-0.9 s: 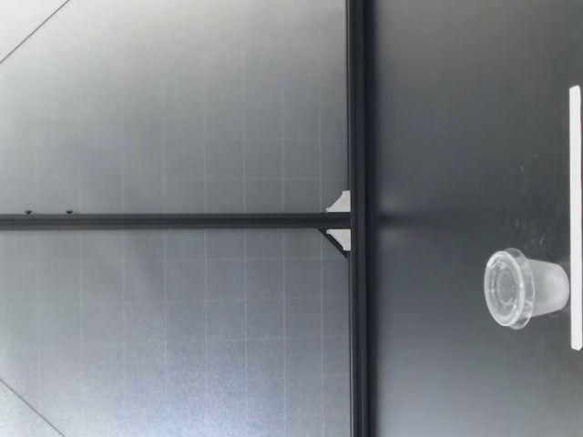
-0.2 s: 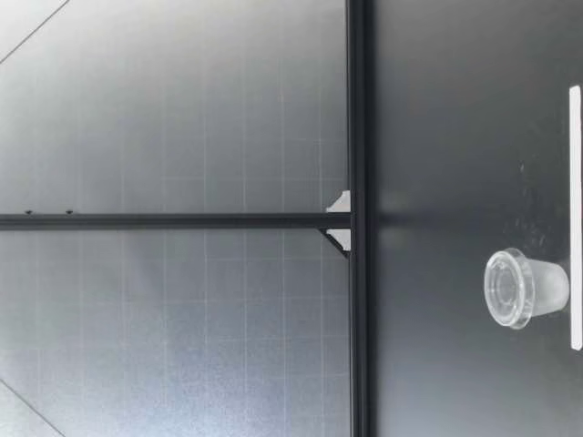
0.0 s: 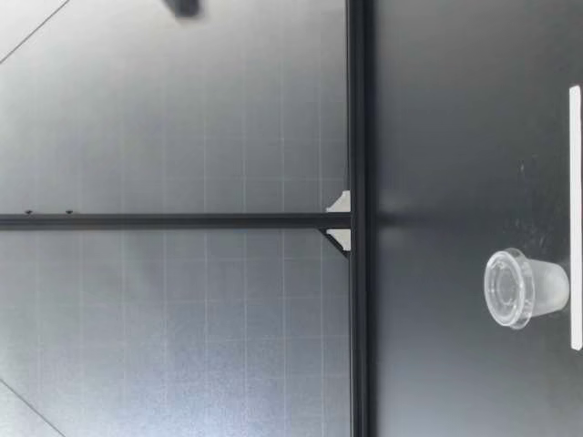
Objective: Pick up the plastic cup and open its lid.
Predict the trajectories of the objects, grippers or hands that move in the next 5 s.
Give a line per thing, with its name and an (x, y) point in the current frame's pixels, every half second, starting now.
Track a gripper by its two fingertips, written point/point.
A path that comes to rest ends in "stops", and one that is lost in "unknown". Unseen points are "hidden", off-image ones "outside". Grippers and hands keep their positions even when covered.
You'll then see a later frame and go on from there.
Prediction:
clear plastic cup with lid: (525, 289) (525, 289) (525, 289) (525, 289) (525, 289) (525, 281) (529, 278) (526, 274) (427, 266) (239, 247) (244, 235)
robot's left gripper: outside outside (473, 367)/(530, 394) (500, 332)/(560, 351) (506, 307)/(567, 321) (507, 300)/(567, 313) (507, 284)/(566, 296) (520, 282)/(554, 289) (436, 273)/(459, 279) (243, 245)/(244, 250) (250, 235)/(250, 239)
robot's right gripper: outside (263, 93)/(263, 93) (323, 212)/(323, 212) (399, 250)/(399, 250) (437, 257)/(437, 257) (473, 241)/(473, 241) (485, 233)/(485, 233) (487, 233)/(487, 233) (273, 180)/(273, 180) (154, 108)/(149, 110) (253, 120)/(164, 148)

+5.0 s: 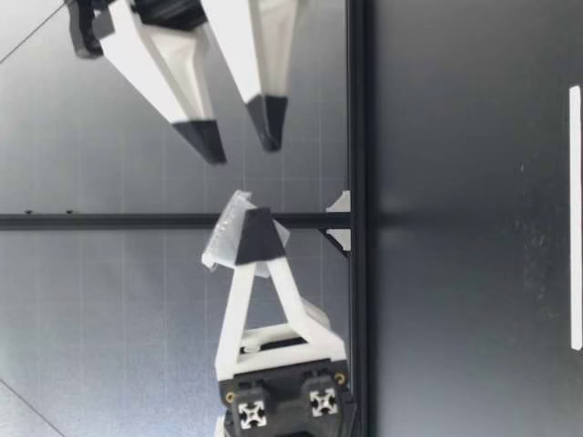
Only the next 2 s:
clear plastic cup with lid: (244, 235) (240, 230) (238, 235) (279, 231) (254, 233)
robot's left gripper: (250, 235)/(251, 239) (246, 231)/(245, 235) (248, 232)/(248, 237) (287, 233)/(289, 238) (266, 235)/(269, 240)
robot's right gripper: (252, 114)/(166, 143) (254, 152)/(160, 175) (196, 150)/(103, 161) (151, 84)/(73, 89) (147, 74)/(108, 89)

